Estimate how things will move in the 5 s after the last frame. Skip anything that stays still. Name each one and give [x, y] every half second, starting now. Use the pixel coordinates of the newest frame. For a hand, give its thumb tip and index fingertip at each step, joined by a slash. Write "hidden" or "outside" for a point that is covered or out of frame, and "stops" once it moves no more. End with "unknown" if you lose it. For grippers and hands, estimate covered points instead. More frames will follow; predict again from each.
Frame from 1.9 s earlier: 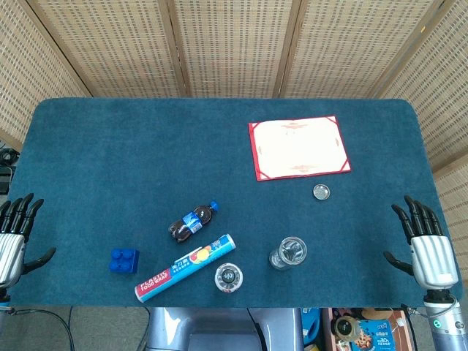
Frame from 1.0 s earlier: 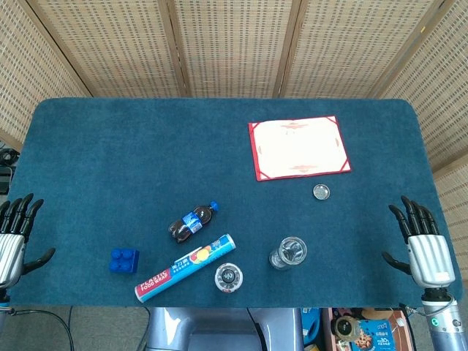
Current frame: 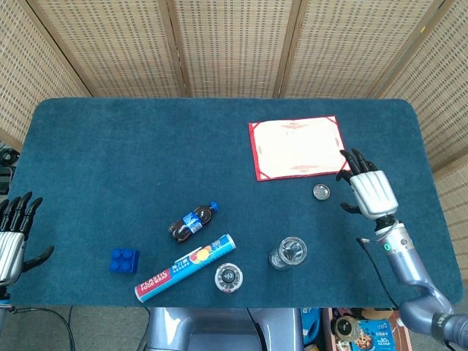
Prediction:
left robot hand: [53, 246]/[42, 197] [56, 246]/[46, 197] [58, 245]/[49, 197] [59, 245]/[51, 197] [61, 245]/[54, 197] stops
right robot hand: [341, 204]/[337, 179] [327, 197]/[324, 180] [319, 192]/[316, 182] [319, 192]/[316, 183] [321, 194]/[319, 184] [322, 195]/[320, 185] stops

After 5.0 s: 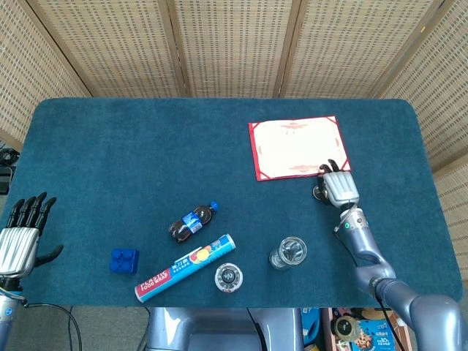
small round metal tea strainer: [321, 192] [320, 186] [324, 186] [333, 199] [324, 212] [317, 226] [308, 238] [299, 248] [294, 250] stops
left robot hand: [63, 246]/[56, 198] [62, 246]/[56, 197] [62, 249]/[56, 201] [61, 257]/[53, 207] stops
right robot hand: [320, 194]/[320, 188] [321, 189]/[320, 182] [325, 189]/[325, 182] [334, 200]/[334, 194] [326, 214]/[326, 208] [319, 228]/[318, 222] [311, 241]/[310, 234] [301, 250]/[300, 244] [297, 252]/[295, 246] [293, 252]/[292, 246] [293, 252]/[291, 246]

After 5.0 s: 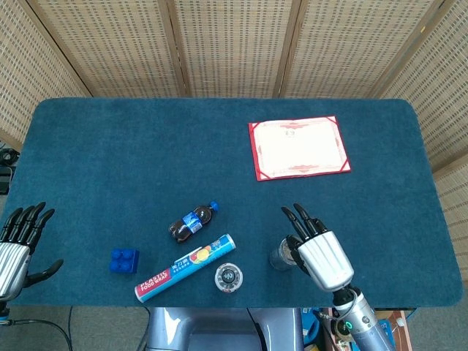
right robot hand: [293, 252]/[291, 246] [295, 254]/[290, 239] [298, 256]/[289, 235] [297, 252]/[286, 242] [300, 254]/[288, 245] [302, 255]/[291, 246] [300, 258]/[289, 249] [298, 260]/[287, 252] [297, 261]/[286, 253] [307, 254]/[297, 237] [318, 248]/[308, 222]

